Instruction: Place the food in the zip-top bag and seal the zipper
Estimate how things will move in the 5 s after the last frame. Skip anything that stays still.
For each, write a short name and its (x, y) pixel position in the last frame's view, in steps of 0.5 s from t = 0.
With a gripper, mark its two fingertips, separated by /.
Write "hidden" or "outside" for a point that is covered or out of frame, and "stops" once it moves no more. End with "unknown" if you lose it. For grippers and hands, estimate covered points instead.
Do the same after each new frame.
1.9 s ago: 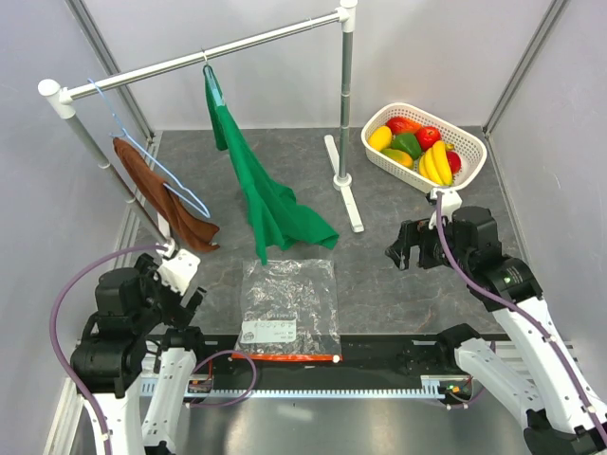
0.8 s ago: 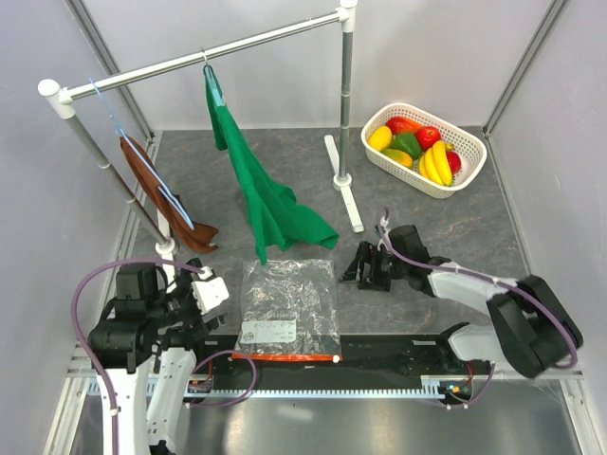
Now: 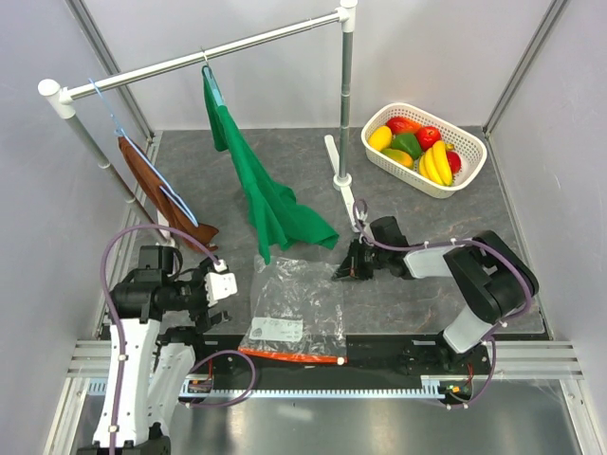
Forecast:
clear zip-top bag with orange zipper: (296, 310) (321, 292) (344, 283) (354, 278) (356, 275) (360, 251) (365, 239) (360, 221) (366, 226) (373, 231) (375, 235)
green shirt on a hanger: (264, 185) (264, 185) (264, 184) (263, 183) (263, 183) (259, 181) (254, 176) (258, 180) stops
robot's left gripper: (225, 282)/(231, 316) (255, 292)/(247, 324) (302, 298)/(292, 327) (331, 306)/(324, 326) (342, 309)/(337, 323) (352, 296)/(352, 296) (348, 272)/(348, 272) (368, 222)/(368, 222) (371, 233)/(371, 233) (377, 238)/(377, 238) (379, 238)/(379, 238)
robot's right gripper: (334, 277)/(334, 277) (360, 255)/(360, 255) (381, 255)/(381, 255) (379, 243)/(379, 243) (378, 240)/(378, 240) (369, 218)/(381, 222) (434, 173)/(450, 185) (419, 207)/(430, 220) (406, 210)/(412, 216) (396, 214)/(403, 220) (399, 230)/(399, 230)

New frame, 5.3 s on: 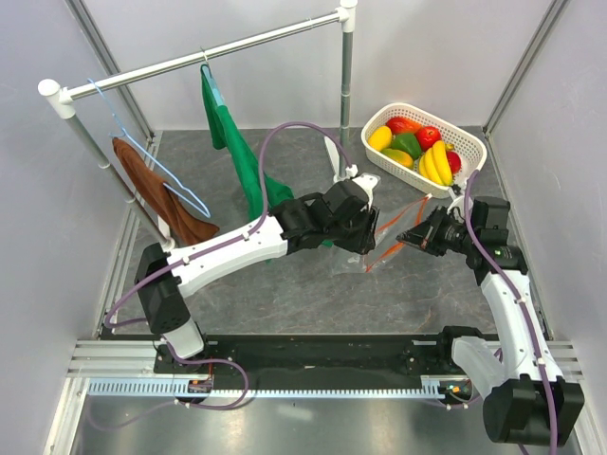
clear zip-top bag with orange zipper: (377, 238) (375, 245) (363, 250) (345, 251) (334, 240) (323, 236) stops
bunch of yellow bananas: (435, 164) (435, 164) (435, 164) (435, 164) (435, 164) (435, 164) (435, 164) (435, 164) (434, 164) (432, 158) (434, 148)
green shirt on a hanger: (258, 180) (258, 180) (257, 180) (252, 179) (251, 179) (249, 176) stops
robot's left gripper: (361, 240)/(374, 245) (378, 228)/(397, 243) (362, 219)/(362, 219) (320, 222)/(320, 222) (323, 205)/(323, 205) (323, 220)/(323, 220) (331, 219)/(331, 219) stops
robot's right gripper: (399, 237)/(399, 237) (389, 238)/(389, 238) (382, 243)/(382, 243) (377, 237)/(377, 237) (364, 228)/(364, 228) (370, 223)/(371, 223) (389, 191)/(408, 190) (428, 156)/(454, 155) (426, 165)/(449, 165) (438, 164)/(439, 164) (452, 138)/(452, 138)

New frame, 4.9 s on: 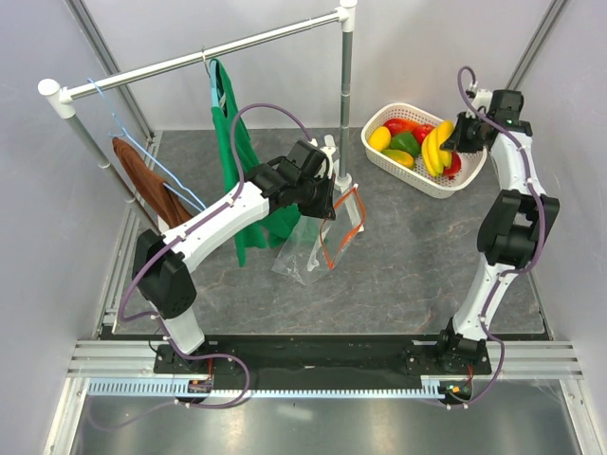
clear zip-top bag with orange zipper: (321, 238) (321, 236) (320, 236) (319, 239) (326, 238) (327, 236) (328, 233) (336, 229) (348, 213) (349, 219) (352, 240)
bunch of yellow bananas: (437, 149) (423, 145) (398, 161) (358, 229) (357, 261) (352, 259) (345, 241) (346, 231) (346, 211) (345, 215) (343, 238)
green shirt on a hanger: (247, 173) (247, 171) (246, 170) (244, 168) (243, 165) (243, 165) (240, 164) (240, 162) (244, 165) (242, 164) (239, 163)
robot's left gripper: (334, 217)/(334, 217) (333, 216)/(333, 216) (333, 212)/(333, 212) (331, 217)/(331, 217) (339, 221)/(339, 221) (338, 226)/(338, 226) (333, 216)/(333, 216) (340, 218)/(340, 218) (346, 224)/(346, 224) (345, 226)/(345, 226) (341, 227)/(341, 227)
robot's right gripper: (448, 148)/(448, 148) (448, 127)/(448, 127) (425, 158)/(425, 158) (384, 230)/(384, 230) (380, 261)/(380, 261) (375, 257)/(375, 257) (364, 234)/(364, 234) (364, 222)/(364, 222) (355, 211)/(355, 211) (340, 219)/(355, 214) (337, 242)/(353, 223)

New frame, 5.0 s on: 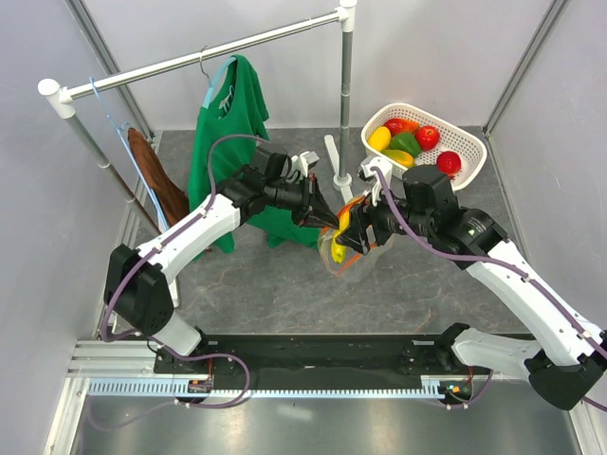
clear zip-top bag with orange zipper: (354, 239) (338, 256) (338, 250) (335, 235) (349, 238) (343, 233) (333, 222) stops
bunch of yellow bananas: (344, 234) (333, 272) (333, 267) (321, 248) (341, 254) (334, 247) (321, 236) stops
robot's left gripper: (341, 226)/(341, 226) (337, 227)/(337, 227) (330, 217)/(330, 217) (328, 214)/(328, 214) (324, 218)/(328, 216) (320, 218)/(320, 218) (321, 213)/(321, 213) (325, 203)/(325, 203) stops
robot's right gripper: (337, 239)/(353, 221) (348, 258)/(359, 239) (353, 230)/(369, 209) (360, 213)/(380, 211) (373, 225)/(373, 225) (371, 217)/(371, 217) (357, 188)/(375, 182) (429, 144)/(458, 142) (440, 163)/(469, 159) (437, 164)/(465, 160) (441, 160)/(461, 157)

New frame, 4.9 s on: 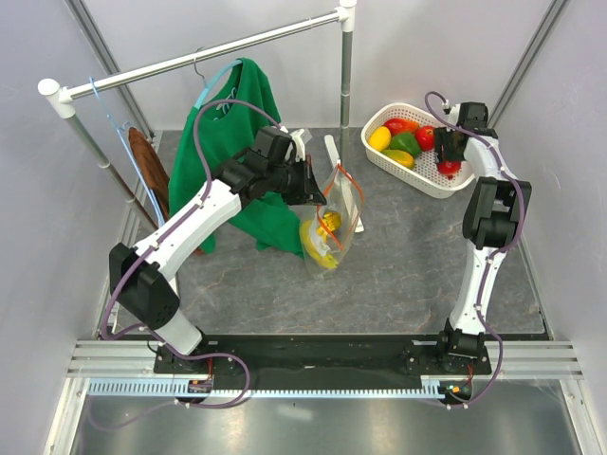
dark red apple: (449, 164) (452, 139) (372, 160) (341, 198) (334, 234) stops
bright red tomato: (428, 137) (428, 137) hidden hidden (428, 137) (428, 137) (428, 138) (428, 136) (436, 120) (431, 107) (357, 176)
robot's right gripper: (440, 161)/(460, 158) (445, 137)/(466, 134) (376, 153)/(389, 145) (334, 197)/(349, 185) (372, 137)/(395, 131) (412, 132)/(440, 138) (428, 127)/(454, 137) (423, 134)/(447, 145) (428, 144)/(446, 152) (427, 107)/(448, 113) (338, 186)/(355, 178)

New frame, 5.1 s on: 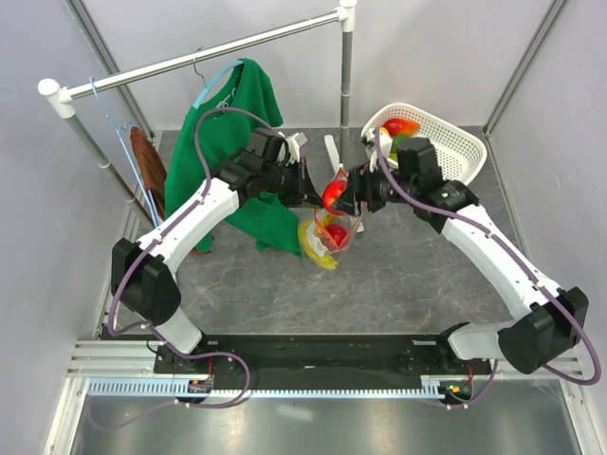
dark red apple: (334, 236) (336, 243) (336, 243) (337, 244) stops
bright red tomato: (339, 197) (336, 236) (336, 236) stops
green bell pepper: (402, 147) (402, 147) (402, 147) (402, 147) (403, 146) (416, 145) (416, 130) (362, 156) (338, 202) (339, 212) (344, 219)
robot's right gripper: (334, 206)/(350, 197) (335, 191)/(359, 179) (388, 132)/(416, 132) (391, 140)/(417, 137) (390, 147)/(415, 141) (406, 142)/(428, 137) (415, 110)/(438, 106) (348, 166)/(361, 151) (337, 209)/(342, 191) (342, 218)/(345, 193) (344, 206)/(356, 177)

